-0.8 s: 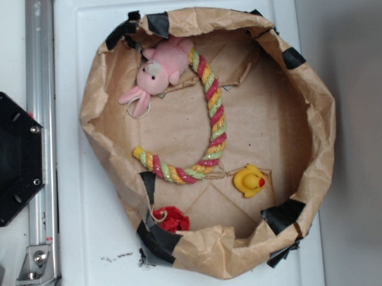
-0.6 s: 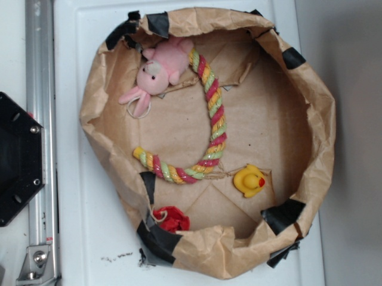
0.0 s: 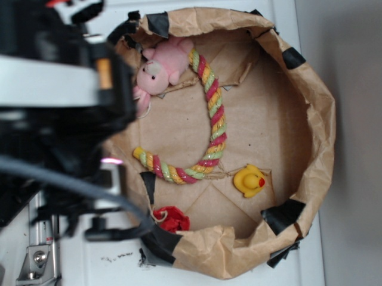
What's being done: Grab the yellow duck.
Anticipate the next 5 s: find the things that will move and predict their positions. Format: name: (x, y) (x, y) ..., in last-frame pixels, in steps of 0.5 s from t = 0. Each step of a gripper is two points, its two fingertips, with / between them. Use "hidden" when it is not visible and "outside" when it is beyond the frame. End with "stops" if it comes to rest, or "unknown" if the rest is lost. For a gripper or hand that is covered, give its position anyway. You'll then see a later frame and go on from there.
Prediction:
yellow rubber duck: (249, 181) (249, 181) (249, 181) (249, 181) (270, 130) (256, 98) (254, 92) (254, 92) hidden hidden hidden
black robot gripper: (115, 178)/(100, 57) (223, 175)/(217, 84) (238, 182)/(234, 101) (248, 192)/(250, 121) (228, 207)/(236, 154) (226, 192)/(233, 129) (222, 153)/(220, 82) (227, 126)/(218, 53) (243, 119)/(232, 55) (251, 111)/(245, 70) (250, 104)/(247, 78)

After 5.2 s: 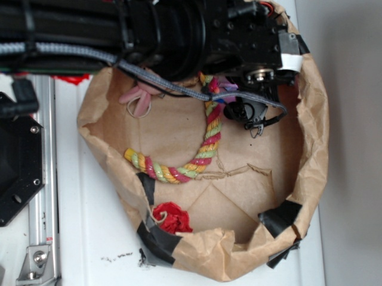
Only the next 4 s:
yellow rubber duck: hidden hidden (268, 106) (267, 105) (267, 105) (267, 105) (267, 105) (262, 102) (254, 108)
black robot gripper: (249, 102)/(247, 80) (235, 114)/(230, 77) (215, 134)/(209, 91) (215, 140)/(212, 93) (228, 134)/(223, 68) (247, 130)/(243, 60) (272, 127)/(269, 63) (264, 117)/(264, 84) (254, 122)/(257, 94)

